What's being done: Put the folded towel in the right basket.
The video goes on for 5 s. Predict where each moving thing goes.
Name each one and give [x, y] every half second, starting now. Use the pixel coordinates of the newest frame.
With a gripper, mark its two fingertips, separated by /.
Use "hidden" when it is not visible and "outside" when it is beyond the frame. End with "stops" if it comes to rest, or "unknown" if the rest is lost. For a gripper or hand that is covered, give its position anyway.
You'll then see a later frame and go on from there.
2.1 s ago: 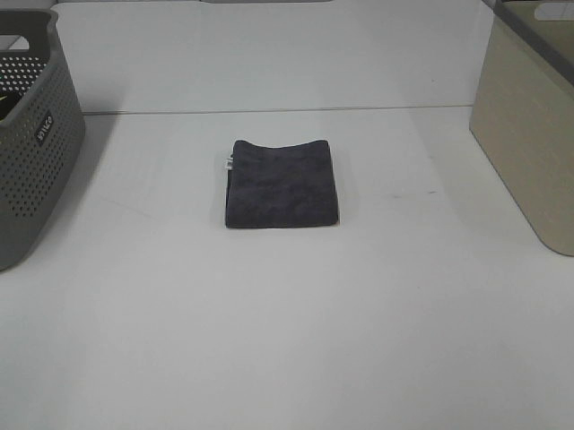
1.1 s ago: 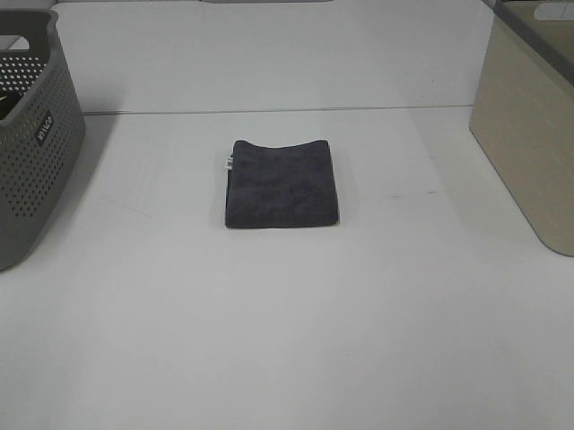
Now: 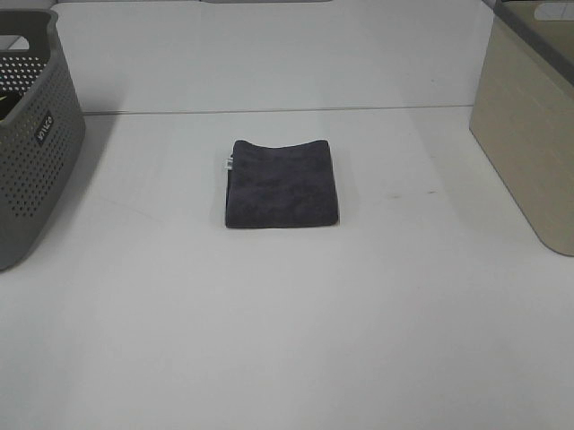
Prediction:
black robot gripper: outside outside outside outside outside outside outside [397, 88]/[449, 88] [339, 147]/[382, 150] [319, 164]/[356, 172] [307, 179]/[329, 185]

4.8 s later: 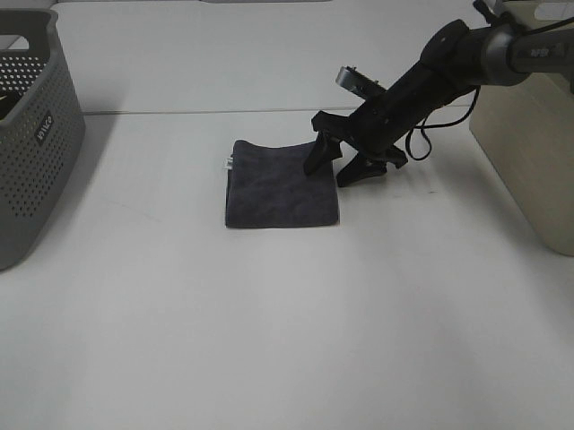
dark grey folded towel: [282, 185] [283, 182] [323, 129] [419, 34] [542, 22] [560, 30] hidden hidden hidden hidden hidden
black robot gripper: [307, 174]/[340, 185] [308, 181]/[316, 179] [334, 102]/[340, 99] outside outside outside outside outside outside outside outside

